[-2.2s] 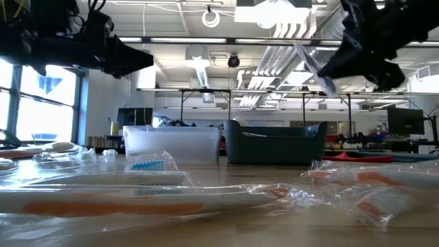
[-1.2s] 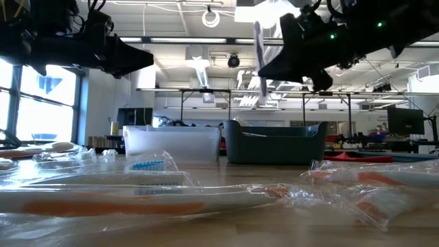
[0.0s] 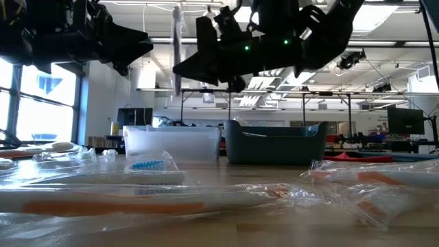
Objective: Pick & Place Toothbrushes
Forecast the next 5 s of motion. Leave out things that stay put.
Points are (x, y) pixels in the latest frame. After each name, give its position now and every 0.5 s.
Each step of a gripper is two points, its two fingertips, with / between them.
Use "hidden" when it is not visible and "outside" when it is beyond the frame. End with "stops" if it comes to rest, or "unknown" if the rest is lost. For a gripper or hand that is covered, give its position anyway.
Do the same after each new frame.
wrapped purple toothbrush: (177, 51) (174, 55) (171, 59) (171, 65) (171, 66) (171, 67) (171, 68) (174, 77) (176, 81) (174, 90) (173, 111)
robot's left gripper: (154, 46)/(150, 36) (158, 44)/(153, 33) (175, 52)/(171, 41) (179, 50)/(176, 42) (178, 47)/(177, 44) (178, 46)/(177, 45) (178, 48)/(177, 47) (180, 54)/(180, 54) (192, 59)/(192, 59) (187, 76)/(187, 76) (188, 99)/(188, 98)
robot's right gripper: (176, 69)/(177, 70) (170, 70)/(171, 70) (170, 76)/(171, 76) (171, 82)/(172, 83) (172, 83)/(173, 83) (171, 82)/(173, 83) (168, 77)/(176, 85) (230, 53)/(234, 65) (283, 49)/(282, 53) (310, 78)/(310, 78) (303, 97)/(303, 97)

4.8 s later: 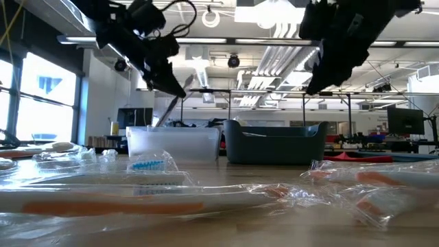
wrapped purple toothbrush: (171, 106) (174, 117) (172, 137) (170, 150) stops
robot's left gripper: (185, 96)/(185, 95) (187, 112)/(188, 112) (186, 120)/(188, 117) (189, 118)/(192, 115) (192, 115)/(193, 114) (177, 107)/(177, 107) (126, 107)/(126, 107) (99, 76)/(99, 76) (73, 96)/(73, 91) (30, 122)/(35, 117) (26, 129)/(28, 126)
robot's right gripper: (308, 93)/(308, 93) (296, 94)/(296, 94) (294, 87)/(294, 87) (290, 80)/(290, 80) (288, 77)/(288, 77) (281, 60)/(281, 61) (275, 43)/(275, 43) (268, 45)/(268, 45) stops

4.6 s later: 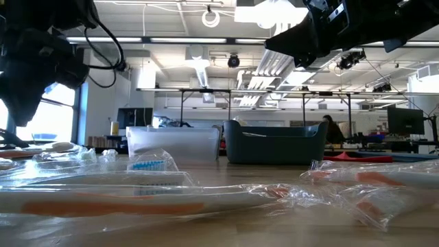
wrapped orange and white toothbrush: (29, 151) (29, 151) (29, 151) (29, 151) (29, 151) (29, 151) (29, 151) (29, 151) (27, 150) (24, 150) (53, 121)
robot's left gripper: (20, 124)/(26, 120) (36, 126)/(38, 123) (51, 122)/(48, 121) (44, 124)/(42, 123) (28, 140)/(23, 142) (25, 150)/(19, 155) (28, 157)/(21, 162) (23, 158)/(19, 161) (22, 159)/(20, 160) (17, 160)/(16, 160) (66, 125)/(65, 125)

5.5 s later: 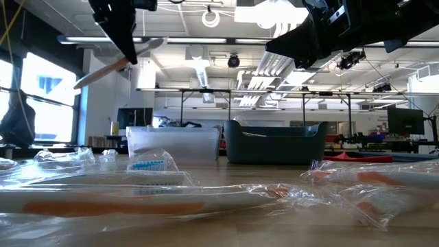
wrapped orange and white toothbrush: (120, 64) (156, 82) (187, 72) (219, 62) (233, 58) (234, 57) (235, 57) (234, 58) stops
robot's left gripper: (136, 63)/(136, 63) (171, 78)/(171, 78) (215, 47)/(214, 46) (239, 50)/(239, 49) (243, 44)/(243, 43) (244, 42)/(244, 40) (246, 42)/(246, 41) (246, 43)/(245, 41) (245, 45)/(244, 44) stops
robot's right gripper: (266, 47)/(266, 47) (266, 47)/(266, 47) (264, 41)/(264, 41) (261, 39)/(261, 39) (259, 37)/(260, 41) (259, 27)/(258, 36) (248, 21)/(248, 31) (240, 26)/(240, 35) (230, 24)/(231, 33) (230, 27)/(230, 29) (230, 28)/(230, 29)

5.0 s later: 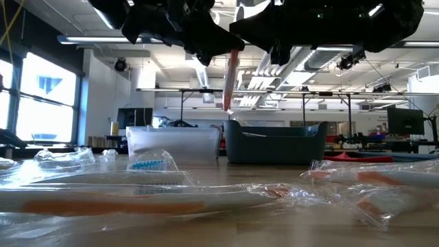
wrapped orange and white toothbrush: (233, 60) (233, 62) (233, 63) (233, 63) (234, 67) (236, 67) (241, 73) (259, 89) (267, 108) (270, 127) (270, 133)
robot's left gripper: (244, 46)/(244, 45) (244, 51)/(244, 46) (244, 53)/(244, 46) (243, 57)/(243, 50) (236, 56)/(234, 50) (194, 60)/(192, 55) (145, 45)/(141, 40) (133, 46)/(129, 41) stops
robot's right gripper: (230, 28)/(230, 29) (230, 29)/(230, 30) (230, 30)/(230, 31) (230, 30)/(230, 31) (231, 35)/(231, 36) (233, 38)/(233, 39) (231, 48)/(232, 49) (249, 79)/(250, 79) (256, 97)/(257, 97) (255, 119)/(256, 118) (256, 123)/(259, 122)

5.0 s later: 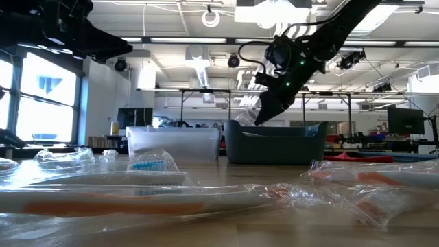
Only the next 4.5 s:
robot's right gripper: (256, 124)/(259, 123) (250, 115)/(253, 114) (262, 89)/(263, 89) (266, 112)/(266, 112) (254, 127)/(254, 127) (252, 105)/(252, 105) (258, 61)/(258, 61) (263, 53)/(263, 53) (264, 46)/(264, 46) (268, 53)/(268, 54)

